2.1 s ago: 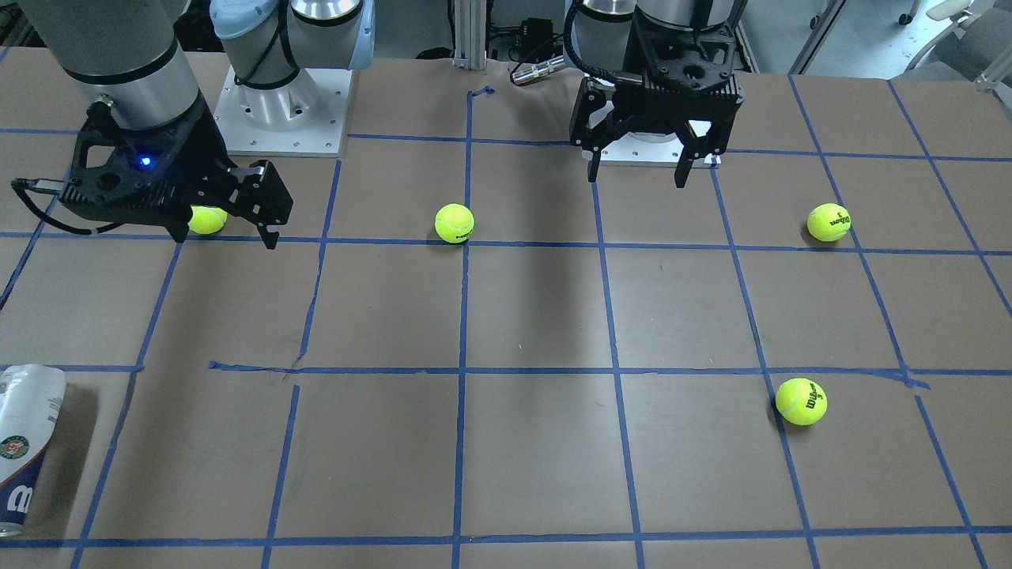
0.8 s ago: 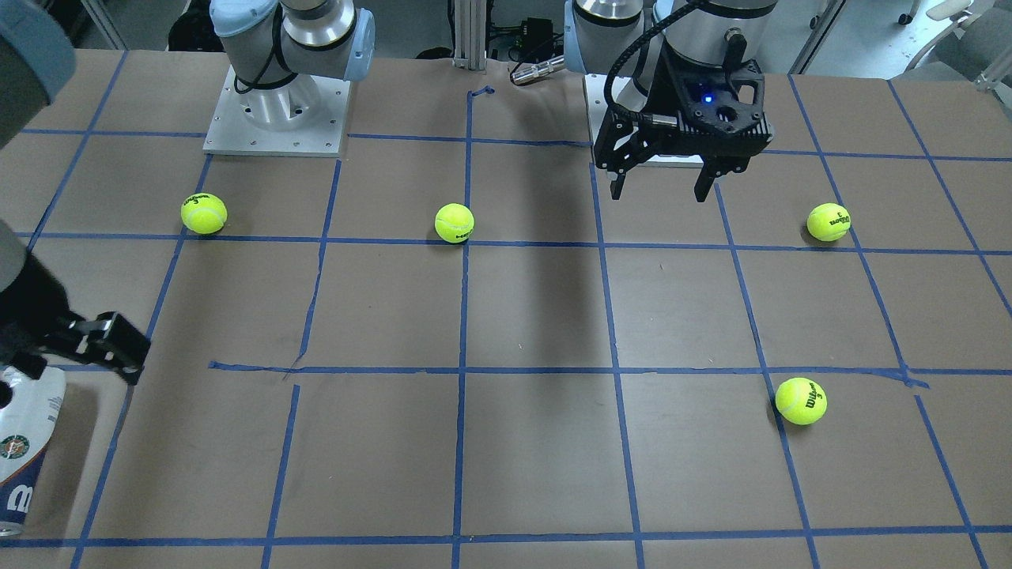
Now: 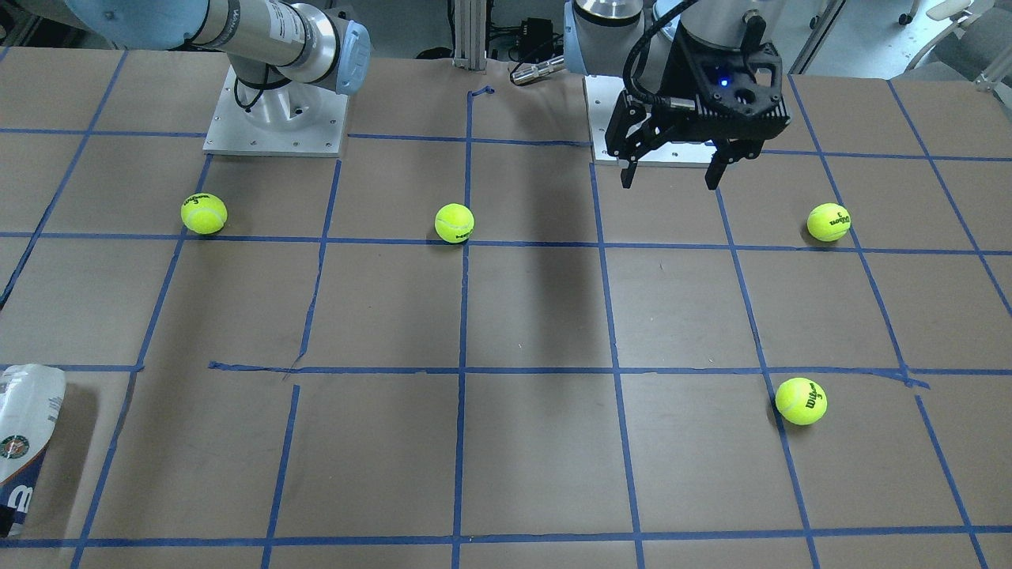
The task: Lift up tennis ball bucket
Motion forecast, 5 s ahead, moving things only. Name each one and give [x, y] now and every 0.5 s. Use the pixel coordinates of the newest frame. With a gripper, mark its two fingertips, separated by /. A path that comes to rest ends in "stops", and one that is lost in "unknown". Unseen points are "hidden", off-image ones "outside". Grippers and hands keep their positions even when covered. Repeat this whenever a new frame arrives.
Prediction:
white tennis ball can: [17, 447] [17, 447] [14, 447] [9, 446] [29, 440] [87, 426] [168, 413] [277, 402] [386, 391] [427, 380] [457, 369]
robot's left gripper: [705, 189]/[627, 188] [705, 170]/[624, 166] [696, 178]/[618, 174] [685, 190]/[610, 186] [683, 192]/[609, 188] [680, 201]/[607, 198] stops
robot's right gripper: [1, 531]/outside [7, 525]/outside [19, 525]/outside [26, 521]/outside [6, 526]/outside [89, 507]/[21, 528] [252, 443]/[192, 479] [392, 398]/[351, 443] [469, 392]/[448, 440] [518, 362]/[511, 407] [530, 351]/[529, 396]

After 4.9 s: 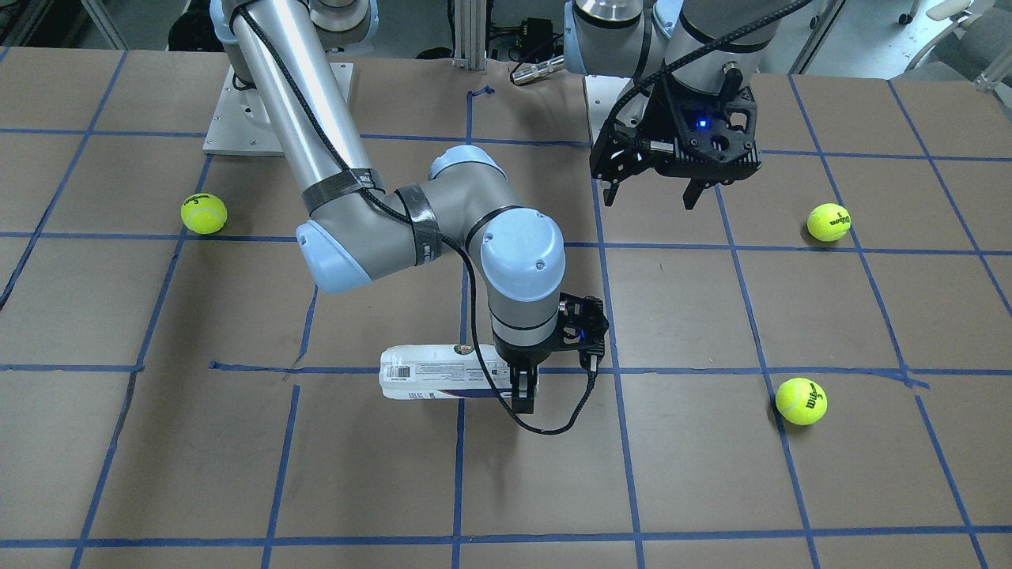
white tennis ball can: [454, 371] [467, 362] [481, 354] [508, 360] [506, 363] [504, 365] [504, 365] [504, 365] [504, 365] [497, 362] [486, 357]
robot's left gripper: [682, 206]/[609, 203] [683, 206]/[609, 203] [684, 206]/[611, 203] [684, 206]/[611, 203] [685, 204]/[612, 202] [683, 212]/[612, 209] [653, 273]/[587, 265] [627, 351]/[572, 336] [582, 379]/[539, 366] [557, 369]/[527, 360] [533, 358]/[528, 356]
robot's right gripper: [525, 355]/[523, 400] [539, 344]/[538, 388] [549, 339]/[546, 382] [570, 335]/[569, 390] [549, 348]/[545, 405] [495, 334]/[478, 398] [397, 275]/[355, 344] [353, 184]/[283, 236] [304, 191]/[217, 208] [292, 200]/[206, 202] [254, 200]/[167, 185]

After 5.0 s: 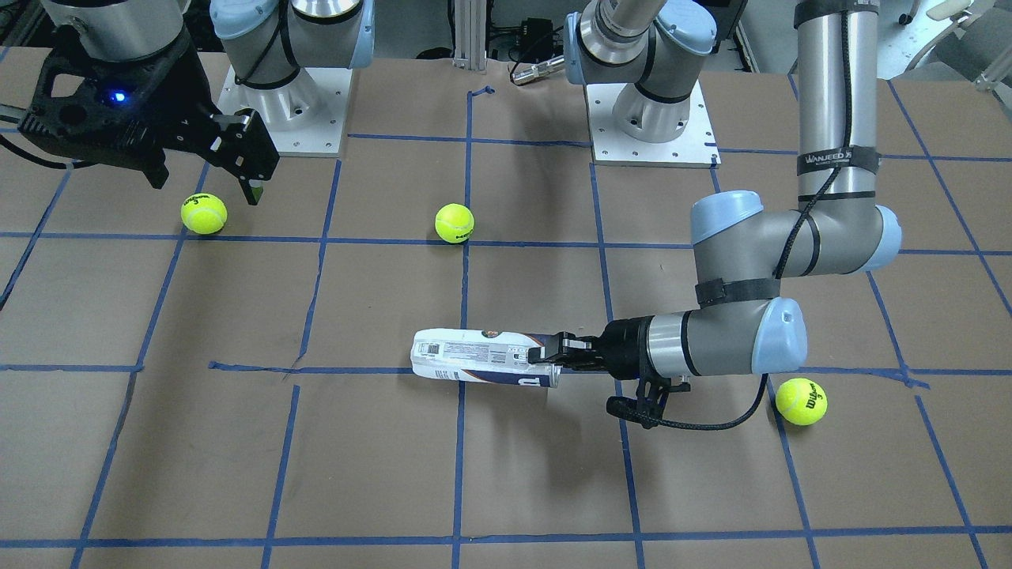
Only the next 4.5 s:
white tennis ball can: [485, 357] [517, 362] [548, 368] [558, 397] [568, 425] [564, 426] [557, 422] stops
robot's left gripper: [533, 358]/[528, 356] [527, 344]/[524, 343] [564, 346]/[560, 346] [599, 390]/[594, 389] [559, 402]/[554, 401] [536, 397]/[530, 395] [548, 395]/[511, 388] [585, 313]/[504, 300] [615, 204]/[540, 194] [679, 197]/[604, 195]
robot's right gripper: [254, 200]/[167, 185] [240, 195]/[153, 177] [259, 195]/[173, 180] [267, 195]/[182, 182] [269, 196]/[185, 183] [272, 198]/[189, 185] [273, 199]/[190, 186] [268, 206]/[184, 193] stops

